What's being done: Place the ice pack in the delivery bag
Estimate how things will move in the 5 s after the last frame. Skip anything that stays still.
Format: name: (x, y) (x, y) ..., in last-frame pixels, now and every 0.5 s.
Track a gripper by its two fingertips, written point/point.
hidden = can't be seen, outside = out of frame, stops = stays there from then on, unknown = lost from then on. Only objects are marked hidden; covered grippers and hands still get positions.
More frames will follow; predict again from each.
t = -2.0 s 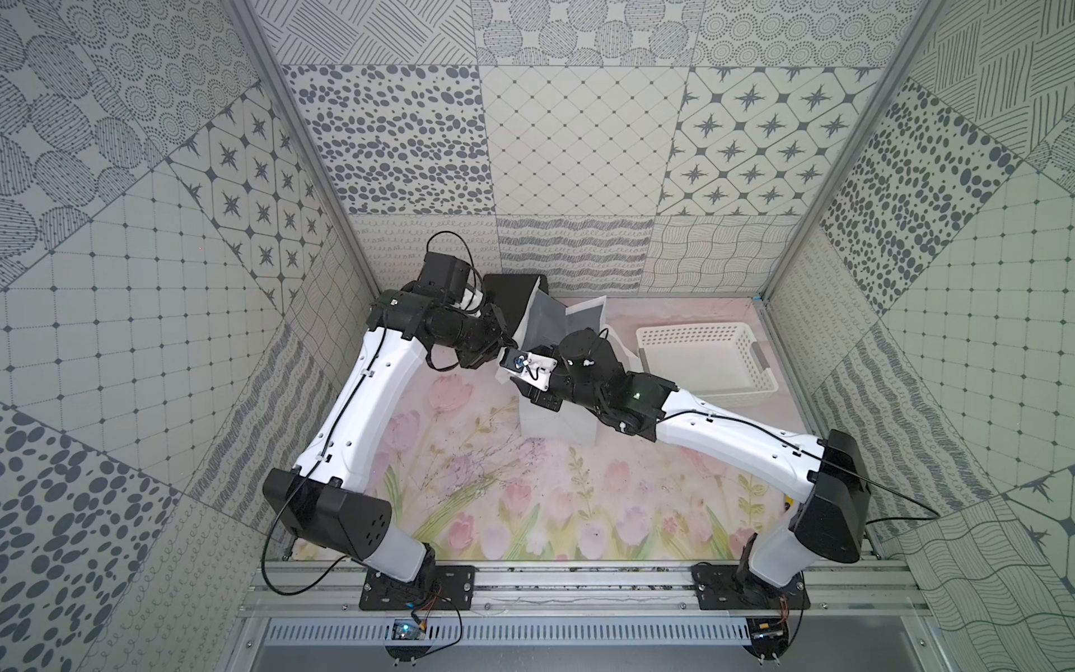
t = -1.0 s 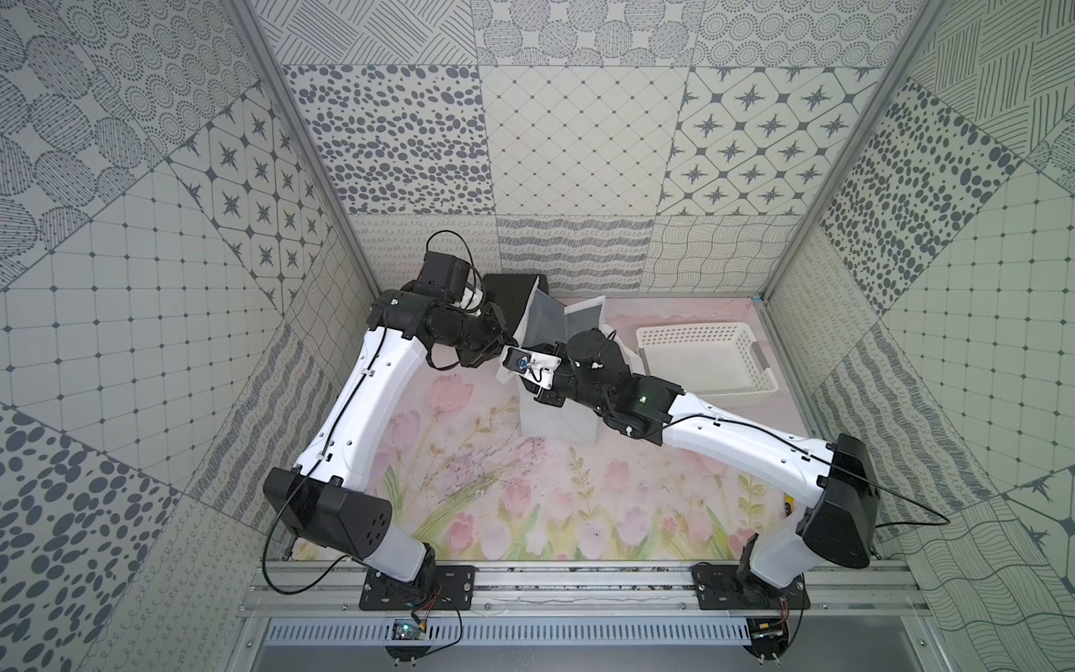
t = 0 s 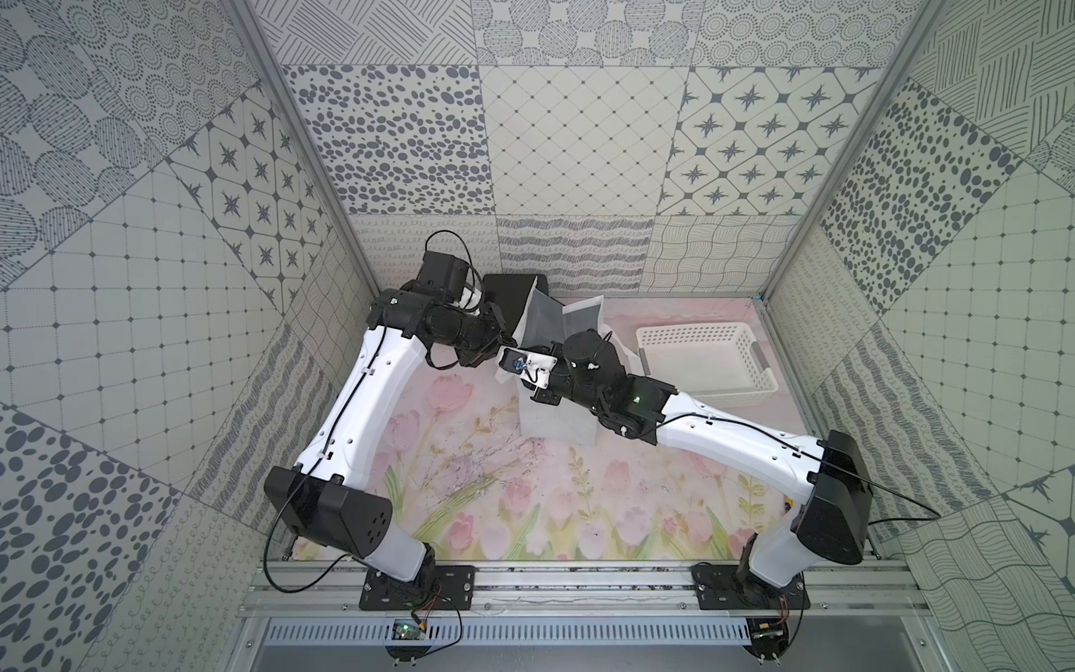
white adhesive backing strip: (527, 316) (527, 316) (527, 315) (533, 311) (546, 303) (549, 297) (564, 287) (604, 275) (647, 271) (665, 273) (660, 275)
left gripper: (516, 343)/(514, 348) (516, 343)/(514, 348) (516, 341)/(514, 346) (516, 334)/(515, 339) (519, 328)/(517, 334) (528, 325)/(526, 330) (534, 318)/(533, 323) (532, 318)/(530, 324) (531, 319)/(530, 327) (551, 310)/(548, 319) (580, 300)/(574, 311)
right gripper: (517, 368)/(522, 371) (519, 366)/(522, 370) (519, 366)/(523, 369) (529, 356)/(532, 360) (547, 343)/(550, 346) (556, 339)/(559, 343) (586, 308)/(589, 311) (641, 260)/(643, 264) (689, 241)/(690, 246) (707, 255)/(708, 260) (701, 259)/(703, 264)

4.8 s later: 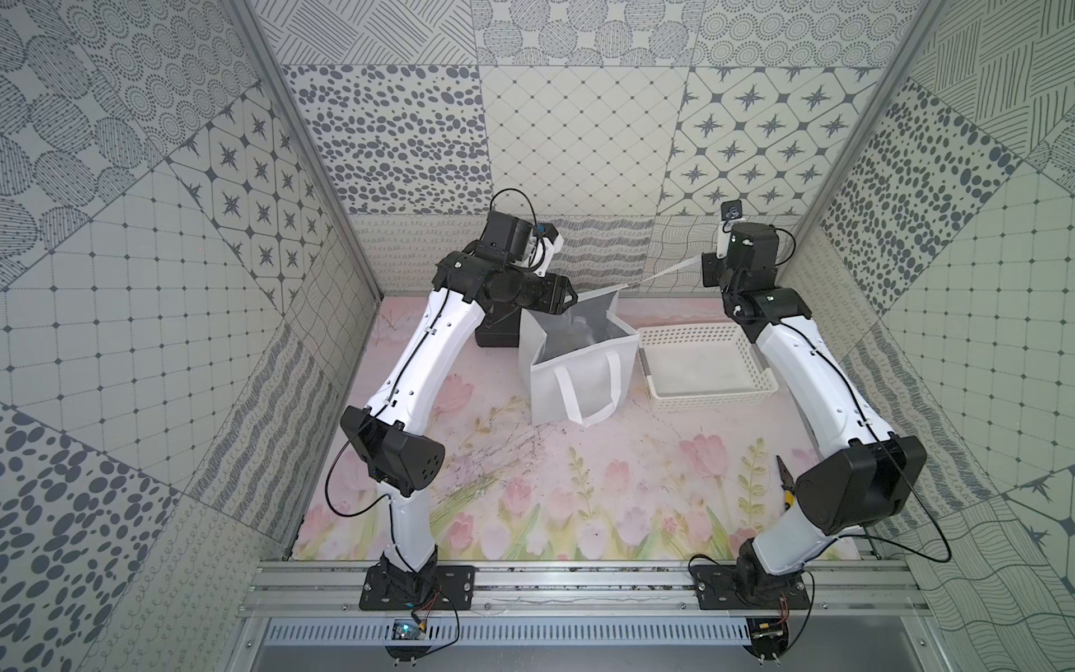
white adhesive backing strip: (662, 274) (658, 276) (670, 277) (694, 283) (696, 333) (679, 395) (677, 434) (679, 460) stops
left gripper: (578, 296)/(574, 304) (583, 306)/(574, 321) (574, 303)/(563, 318) (567, 299)/(555, 315) (569, 289)/(557, 308) (569, 283)/(559, 305) (555, 294)/(547, 315) (535, 309)/(528, 326) (497, 306)/(493, 317) (511, 297)/(508, 307) (530, 331)/(528, 339)
right gripper: (704, 259)/(705, 264) (697, 259)/(699, 264) (705, 260)/(707, 265) (726, 263)/(728, 268) (720, 316)/(722, 321) (703, 416)/(705, 421) (689, 429)/(692, 439) (676, 410)/(679, 425) (615, 376)/(622, 391) (582, 358)/(588, 372) (585, 340)/(592, 355)

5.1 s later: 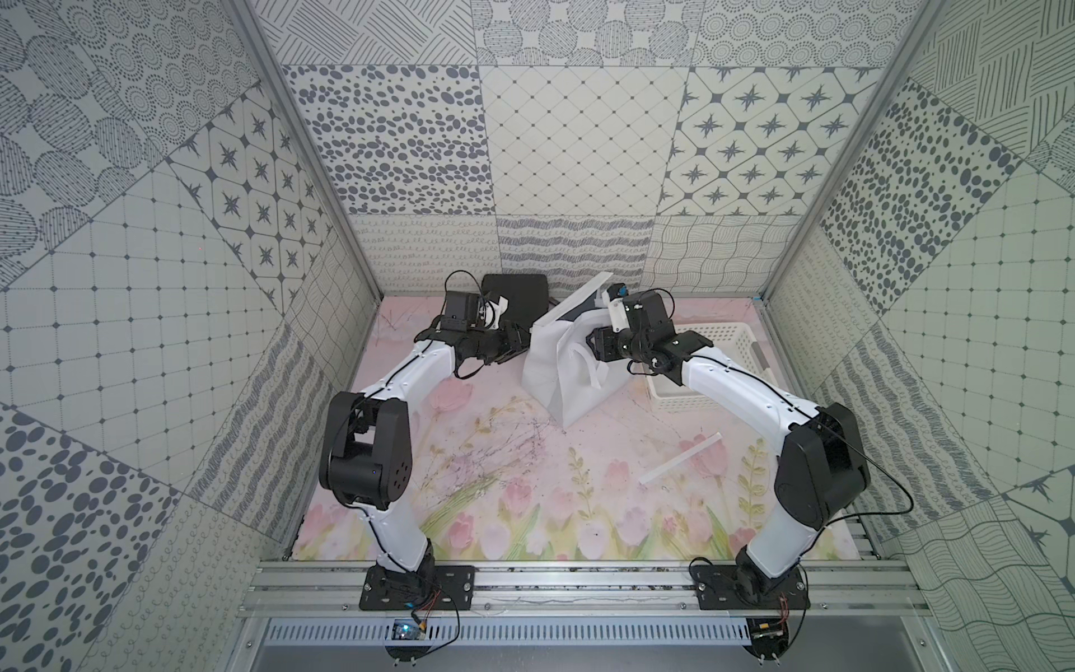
left gripper: (532, 336)/(531, 344) (541, 350)/(540, 356) (550, 368)/(549, 374) (560, 369)/(559, 375) (571, 370)/(570, 375) (579, 379)/(578, 385) (585, 379)/(582, 387) (588, 377)/(584, 385) (582, 367)/(579, 377) (559, 363)/(556, 373) (548, 371)/(546, 378)
right gripper: (586, 338)/(593, 353) (590, 334)/(598, 349) (590, 336)/(599, 351) (603, 354)/(612, 370) (601, 387)/(612, 402) (588, 391)/(597, 407) (580, 385)/(590, 400) (581, 382)/(591, 397) (584, 384)/(598, 401) (619, 354)/(634, 370) (610, 336)/(627, 351)

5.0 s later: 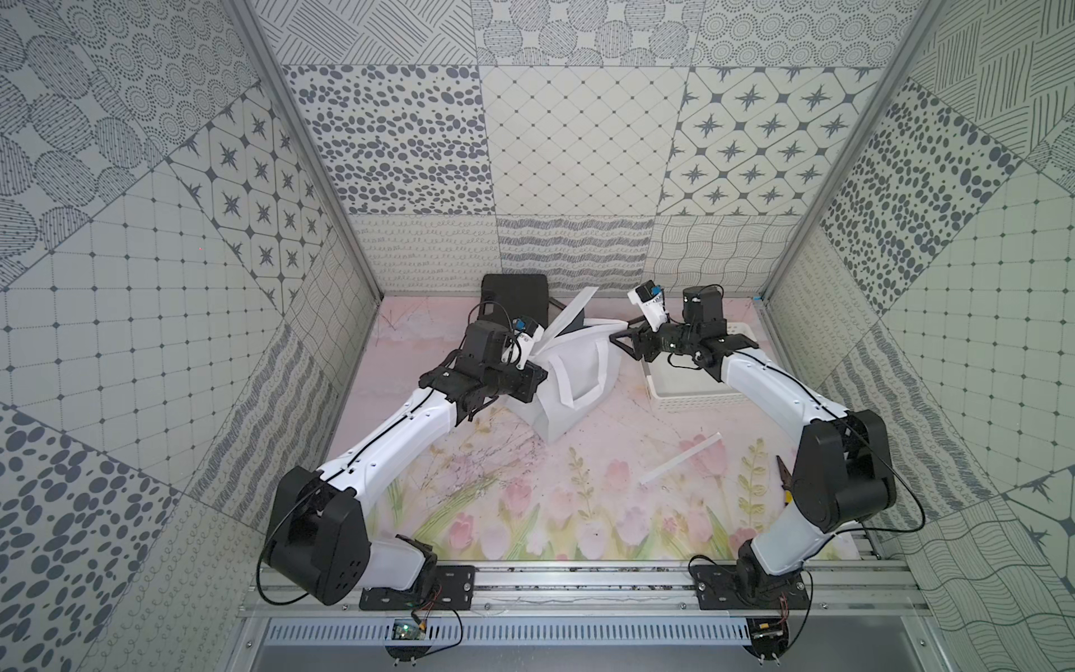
white insulated delivery bag: (573, 366) (576, 375) (582, 386) (586, 393) (589, 395) (593, 402) (600, 408) (600, 411) stops
left gripper: (548, 371)/(546, 378) (546, 375)/(544, 380) (550, 385)/(548, 390) (553, 391)/(551, 396) (553, 392)/(551, 397) (555, 396)/(553, 401) stops
right gripper: (610, 336)/(627, 351) (616, 363)/(628, 373) (619, 366)/(629, 375) (623, 361)/(632, 370) (615, 345)/(630, 346) (587, 327)/(606, 308) (573, 349)/(595, 346) (570, 372)/(581, 366) (565, 381)/(574, 376) (559, 385)/(568, 381) (555, 385)/(564, 380)

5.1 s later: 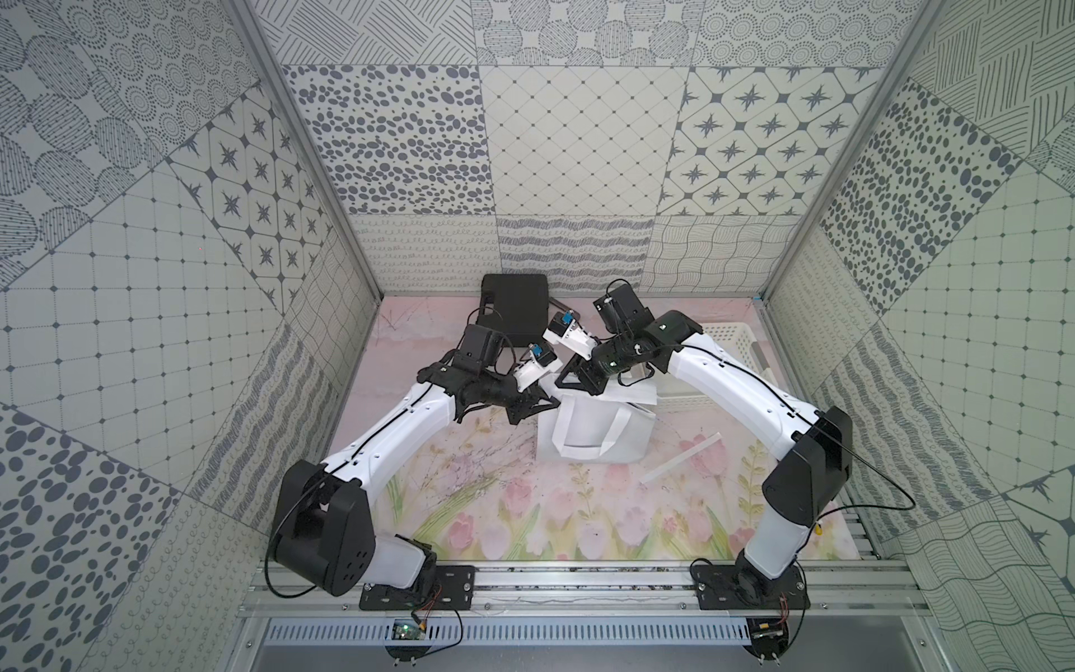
left gripper: (559, 400)/(558, 407) (558, 393)/(556, 399) (556, 385)/(555, 391) (558, 378)/(557, 385) (565, 369)/(564, 374) (603, 358)/(601, 365) (627, 365)/(623, 370) (626, 371)/(622, 376) (624, 376)/(620, 381) (621, 380)/(616, 385) (615, 383)/(611, 388)
right gripper: (554, 385)/(563, 380) (556, 383)/(563, 378) (557, 380)/(564, 377) (562, 378)/(571, 380) (610, 367)/(635, 395) (640, 404)/(662, 439) (638, 393)/(658, 426) (640, 387)/(659, 413) (646, 385)/(662, 397) (653, 385)/(667, 375) (650, 383)/(660, 375)

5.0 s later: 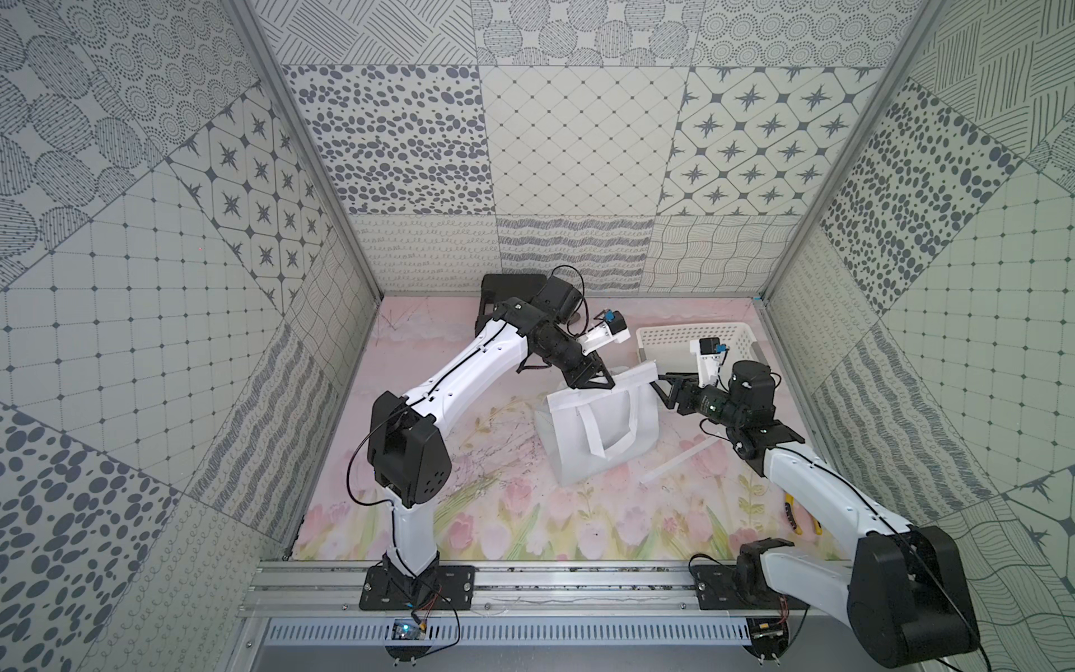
white insulated delivery bag: (596, 423) (596, 423) (601, 422) (605, 418) (603, 420) (601, 422) (601, 422) (601, 422) (600, 424) (579, 415) (516, 386)
left gripper: (615, 383)/(611, 388) (615, 381)/(610, 386) (633, 381)/(628, 386) (647, 371)/(642, 376) (645, 370)/(640, 375) (648, 368)/(643, 373) (645, 366)/(640, 371) (642, 369)/(637, 374) (614, 380)/(609, 385) (586, 370)/(581, 376) (519, 346)/(512, 354)
right gripper: (650, 383)/(660, 375) (648, 381)/(658, 375) (650, 381)/(662, 375) (652, 381)/(655, 375) (647, 385)/(647, 378) (643, 390)/(643, 380) (648, 398)/(647, 381) (652, 388)/(652, 380) (655, 386)/(658, 386) (660, 375)/(670, 411) (660, 363)/(670, 400)

